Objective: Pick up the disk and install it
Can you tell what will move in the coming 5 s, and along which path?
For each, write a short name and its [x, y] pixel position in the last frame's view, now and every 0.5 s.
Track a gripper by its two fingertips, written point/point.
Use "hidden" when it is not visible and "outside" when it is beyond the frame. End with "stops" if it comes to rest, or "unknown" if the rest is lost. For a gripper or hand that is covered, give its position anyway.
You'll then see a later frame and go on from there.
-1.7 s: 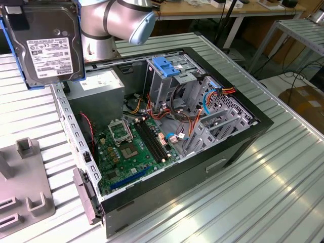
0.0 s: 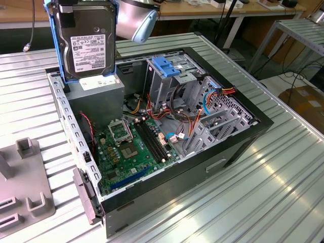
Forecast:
hard disk in blue caddy: [85, 41] [93, 41] [100, 42] [107, 42] [112, 44] [119, 46] [127, 48] [134, 50] [140, 51] [144, 52] [144, 52]
gripper: [64, 21]/[68, 28] [75, 20]/[80, 27] [84, 20]/[89, 27] [89, 23]/[94, 30] [95, 25]/[100, 33] [101, 27]/[106, 35] [108, 29]/[114, 37] [116, 31]/[122, 39] [126, 33]/[132, 40] stops

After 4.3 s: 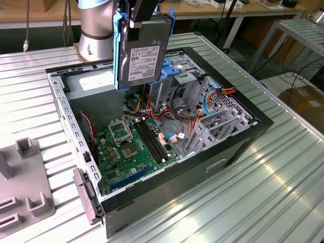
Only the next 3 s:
hard disk in blue caddy: [143, 52] [144, 52] [146, 53] [149, 57] [152, 61] [156, 65] [158, 68]
gripper: [126, 33]/[133, 40] [127, 33]/[134, 40] [128, 33]/[134, 40] [129, 34]/[135, 41] [133, 40]/[140, 48] [139, 46]/[146, 54] [143, 50]/[150, 59]

